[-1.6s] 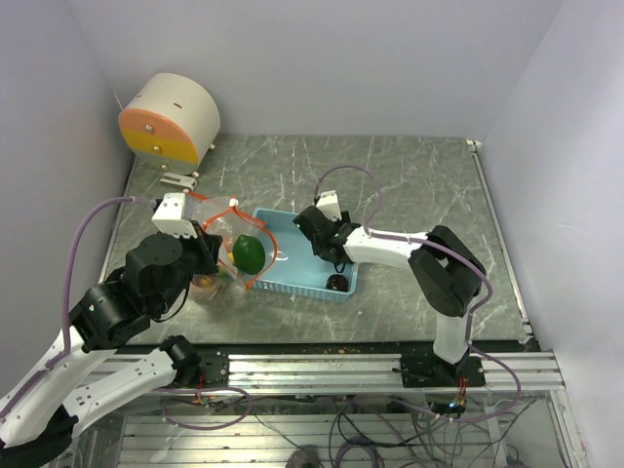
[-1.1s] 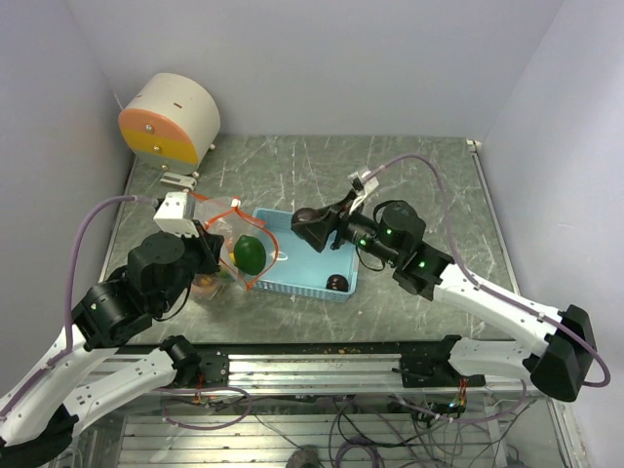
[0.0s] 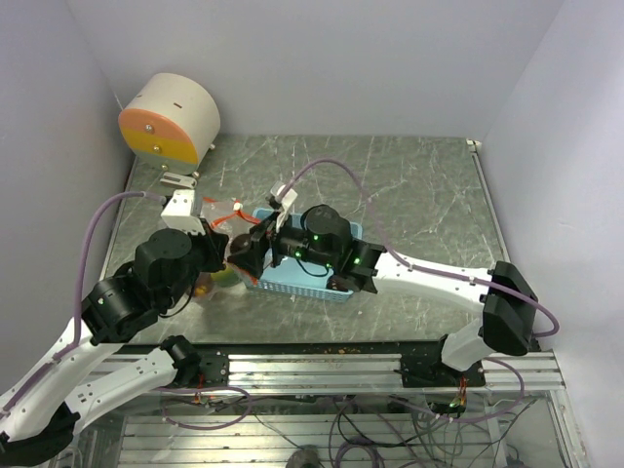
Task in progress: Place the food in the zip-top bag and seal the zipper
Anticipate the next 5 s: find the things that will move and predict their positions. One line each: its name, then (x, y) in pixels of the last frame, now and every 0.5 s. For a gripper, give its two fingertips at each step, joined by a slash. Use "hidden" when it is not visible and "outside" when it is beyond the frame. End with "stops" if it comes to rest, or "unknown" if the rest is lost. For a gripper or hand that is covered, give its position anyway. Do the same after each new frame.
clear zip-top bag with orange zipper: (233, 247) (235, 246) (237, 246) (237, 241) (240, 230) (257, 219) (275, 215) (256, 225) (234, 236) (213, 248) (212, 251)
dark purple round fruit: (241, 245) (247, 255) (252, 266) (256, 264) (260, 252) (259, 236) (258, 230) (243, 235) (226, 241) (210, 246) (209, 249)
green avocado: hidden hidden (251, 252) (248, 249) (249, 239) (265, 218) (282, 202) (261, 224) (239, 249) (216, 274) (215, 278)
yellow-green mango: (224, 273) (227, 269) (229, 265) (229, 265) (235, 254) (261, 234) (284, 226) (264, 237) (241, 248) (218, 260) (216, 264)
robot's left gripper: (227, 236)/(227, 236) (227, 235)/(227, 235) (227, 235)/(227, 235) (227, 235)/(227, 235) (230, 233)/(230, 233) (229, 235)/(229, 235) (233, 238)/(233, 238) (230, 215)/(230, 215) (174, 225)/(174, 225) (185, 234)/(185, 234) (186, 236)/(186, 236)
robot's right gripper: (228, 258)/(248, 231) (249, 258)/(273, 227) (276, 247)/(287, 239) (273, 265)/(281, 259) (269, 223)/(271, 223) (288, 207)/(289, 206) (299, 184)/(300, 183) (292, 199)/(296, 196) (307, 230)/(328, 219) (317, 280)/(344, 273) (327, 283)/(333, 281)

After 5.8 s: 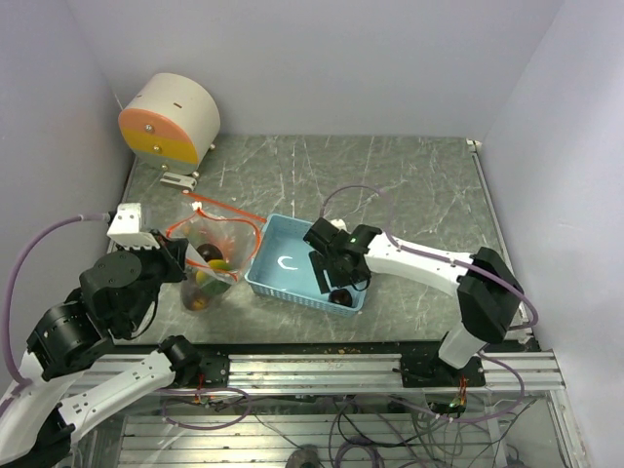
clear zip-top bag with orange zipper: (212, 255) (209, 257) (217, 257) (244, 251) (297, 244) (315, 265) (310, 258) stops
dark purple round fruit: (209, 254) (206, 255) (213, 257) (240, 251) (298, 238) (318, 256) (311, 254) stops
dark purple round fruit: (340, 298) (343, 303) (326, 271) (312, 239) (317, 225) (322, 236) (318, 252) (323, 263) (325, 268) stops
green avocado: (215, 282) (212, 284) (218, 284) (242, 279) (291, 266) (304, 279) (301, 278) (299, 277) (298, 277) (298, 277) (294, 261)
yellow-green mango: (214, 269) (212, 270) (217, 272) (242, 266) (299, 254) (319, 272) (312, 268) (308, 267) stops
robot's left gripper: (186, 239)/(186, 239) (183, 240)/(183, 240) (186, 242)/(186, 242) (224, 232)/(224, 232) (284, 217)/(284, 217) (304, 245)/(304, 245) (299, 237)/(299, 237) stops
robot's right gripper: (328, 289)/(354, 281) (332, 303)/(346, 298) (320, 270)/(338, 265) (293, 225)/(309, 218) (312, 202)/(328, 193) (311, 230)/(325, 219) (307, 241)/(323, 232) (308, 239)/(341, 223) (307, 221)/(338, 216) (302, 212)/(318, 212) (309, 216)/(312, 216)

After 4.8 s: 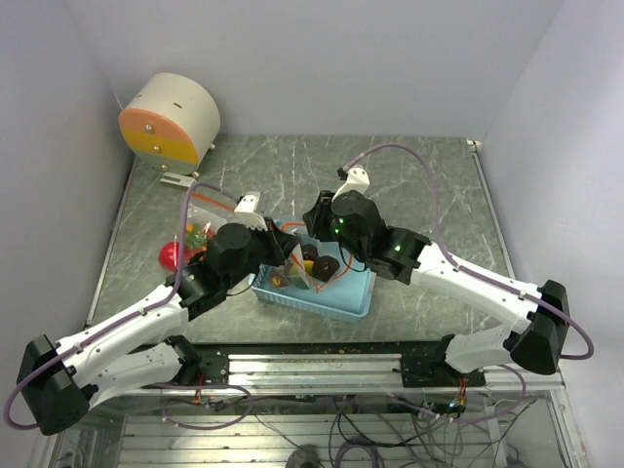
clear zip-top bag with orange zipper: (308, 258) (306, 256) (323, 218) (314, 239) (305, 260) (305, 263) (305, 265) (305, 265) (305, 265) (303, 264) (289, 260)
dark purple round fruit: (309, 254) (306, 251) (319, 214) (305, 248) (291, 282) (288, 282) (288, 282) (288, 282) (288, 282) (285, 281) (271, 277)
dark purple round fruit: (325, 268) (319, 279) (349, 246) (344, 246) (338, 247) (340, 261) (339, 265) (339, 266) (339, 266) (336, 264) (322, 255)
green avocado: (298, 277) (286, 237) (291, 199) (276, 239) (262, 279) (258, 277) (257, 278) (256, 278) (256, 278) (254, 277) (239, 276)
yellow-green mango: (305, 267) (300, 274) (327, 238) (322, 253) (317, 269) (315, 277) (314, 279) (314, 280) (313, 280) (311, 279) (297, 268)
robot's left gripper: (297, 238)/(297, 238) (275, 230)/(304, 239) (224, 216)/(252, 238) (273, 207)/(294, 233) (293, 217)/(307, 244) (314, 237)/(314, 237) (302, 243)/(302, 243) (304, 244)/(304, 244) (303, 243)/(303, 243) (303, 243)/(303, 243) (290, 239)/(290, 239)
robot's right gripper: (305, 215)/(314, 215) (316, 203)/(320, 202) (309, 170)/(312, 168) (297, 210)/(298, 206) (297, 221)/(298, 217) (299, 226)/(299, 222) (312, 230)/(316, 203) (297, 233)/(298, 210) (291, 234)/(290, 217) (292, 228)/(291, 225) (296, 230)/(296, 226)

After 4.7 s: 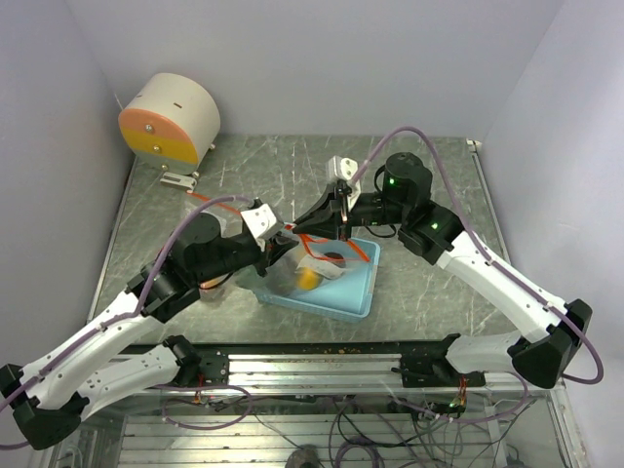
clear zip-top bag with orange zipper: (300, 263) (286, 259) (285, 259) (287, 259) (287, 259) (286, 259) (279, 257) (276, 257) (265, 257) (240, 253) (216, 241)
dark purple round fruit: (281, 280) (268, 276) (268, 274) (270, 275) (270, 275) (270, 275) (266, 274) (263, 274) (255, 278) (234, 274) (210, 263)
dark purple round fruit: (332, 261) (320, 254) (320, 254) (322, 254) (322, 254) (321, 253) (315, 247) (312, 246) (301, 246) (269, 235) (238, 214)
green avocado: (250, 276) (236, 276) (235, 276) (238, 275) (238, 275) (237, 275) (233, 277) (230, 279) (223, 286) (202, 286) (182, 283)
yellow-green mango: (308, 277) (295, 268) (295, 268) (297, 268) (297, 268) (297, 268) (292, 264) (288, 263) (279, 268) (254, 258) (225, 242)
robot's left gripper: (298, 242)/(298, 242) (280, 238)/(280, 238) (284, 237)/(284, 237) (286, 236)/(286, 236) (286, 235)/(286, 235) (285, 234)/(285, 234) (279, 233)/(279, 233) (274, 230)/(274, 230) (252, 225)/(252, 225) (210, 218)/(210, 218) (199, 202)/(199, 202)
robot's right gripper: (294, 227)/(294, 223) (305, 220)/(305, 218) (299, 222)/(298, 203) (286, 235)/(283, 212) (280, 230)/(279, 212) (278, 225)/(278, 223) (282, 226)/(282, 223) (284, 228)/(284, 225) (292, 220)/(292, 218) (307, 217)/(307, 215) (308, 209)/(330, 184)

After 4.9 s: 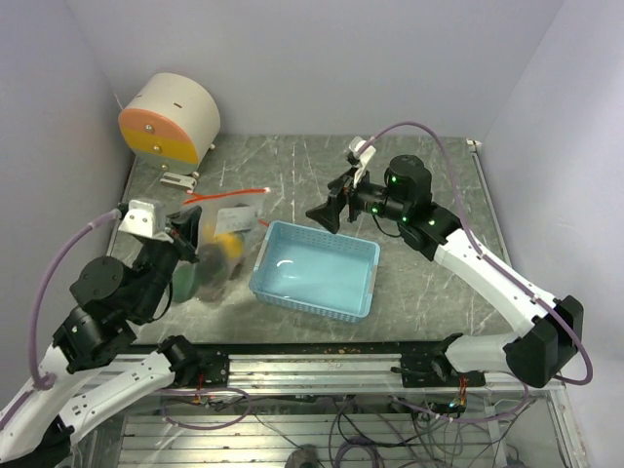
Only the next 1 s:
clear zip-top bag with orange zipper: (216, 245) (228, 233) (266, 251)
dark purple round fruit: (212, 265) (213, 259) (231, 267)
dark purple round fruit: (241, 216) (233, 207) (255, 221)
green avocado: (182, 283) hidden (253, 292)
yellow-green mango: (226, 245) (226, 235) (245, 243)
robot's left gripper: (199, 206)/(199, 206) (193, 192)/(232, 190) (195, 199)/(234, 198)
robot's right gripper: (307, 212)/(327, 186) (316, 204)/(346, 192) (324, 201)/(357, 195)

